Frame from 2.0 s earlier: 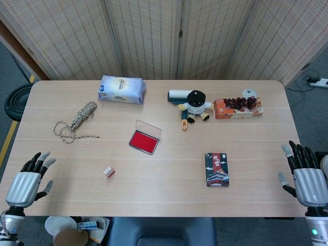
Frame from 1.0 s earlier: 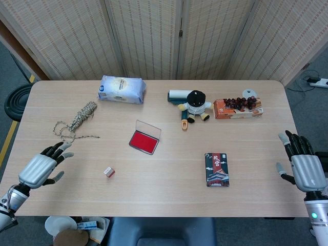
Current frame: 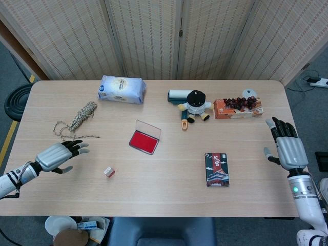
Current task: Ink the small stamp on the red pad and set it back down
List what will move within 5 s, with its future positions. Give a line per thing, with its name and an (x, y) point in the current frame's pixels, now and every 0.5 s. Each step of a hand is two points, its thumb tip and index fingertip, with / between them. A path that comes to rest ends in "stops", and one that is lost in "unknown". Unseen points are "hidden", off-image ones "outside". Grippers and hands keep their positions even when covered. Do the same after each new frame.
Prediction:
small white and red stamp: (109, 172) (109, 172) (109, 172) (109, 172) (109, 172) (109, 172) (109, 172) (109, 172) (108, 173) (109, 172) (115, 165)
left robot hand: (72, 167)/(89, 151) (80, 169)/(96, 152) (86, 176)/(101, 158) (93, 177)/(107, 159) (100, 179)/(111, 162) (103, 178)/(113, 165) (105, 177)/(114, 167) (105, 176)/(113, 168) (104, 176)/(112, 168) (105, 175)/(112, 167) (111, 168)/(118, 159)
right robot hand: (265, 148)/(266, 120) (268, 146)/(269, 118) (266, 148)/(266, 120) (268, 151)/(266, 123) (270, 155)/(268, 126) (273, 156)/(272, 127) (276, 156)/(276, 127) (277, 156)/(277, 127) (276, 156)/(276, 127) (278, 156)/(278, 127) (280, 154)/(281, 125)

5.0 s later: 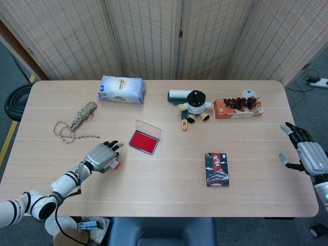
small white and red stamp: (115, 165) (121, 152) (127, 149) (132, 143) (136, 139) (139, 139) (139, 139) (139, 139) (138, 140) (137, 141) (134, 142)
left robot hand: (111, 168)/(118, 159) (117, 156)/(125, 147) (123, 152)/(131, 143) (128, 146)/(136, 138) (133, 143)/(140, 135) (135, 142)/(143, 134) (136, 142)/(143, 135) (135, 143)/(142, 135) (134, 143)/(141, 136) (134, 145)/(141, 137) (130, 145)/(138, 137)
right robot hand: (280, 154)/(281, 125) (288, 151)/(291, 122) (289, 150)/(292, 121) (291, 149)/(294, 121) (293, 148)/(296, 121) (296, 148)/(300, 121) (296, 149)/(299, 121) (296, 149)/(300, 121) (318, 144)/(322, 117) outside (326, 142)/(327, 115)

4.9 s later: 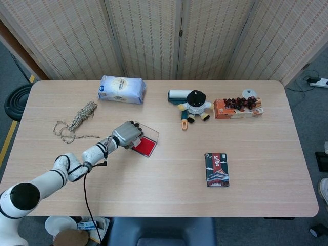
small white and red stamp: (136, 141) (124, 142) (105, 147) (104, 149) (103, 152) (103, 154) stops
left robot hand: (133, 145)/(140, 137) (119, 146)/(127, 137) (100, 151)/(108, 141) (99, 153)/(106, 144) (99, 155)/(105, 147) (99, 157)/(105, 149) (99, 158)/(105, 150) (100, 159)/(106, 151) (100, 161)/(109, 145) (89, 153)/(98, 133) (56, 160)/(57, 134)
right robot hand: (326, 142)/(327, 115) (323, 142)/(327, 116) (308, 145)/(314, 117) (305, 146)/(311, 119) (304, 147)/(308, 119) (304, 147)/(308, 119) (304, 146)/(309, 119) (305, 146)/(310, 119) (307, 146)/(312, 118) (304, 147)/(308, 119) (293, 156)/(296, 128)

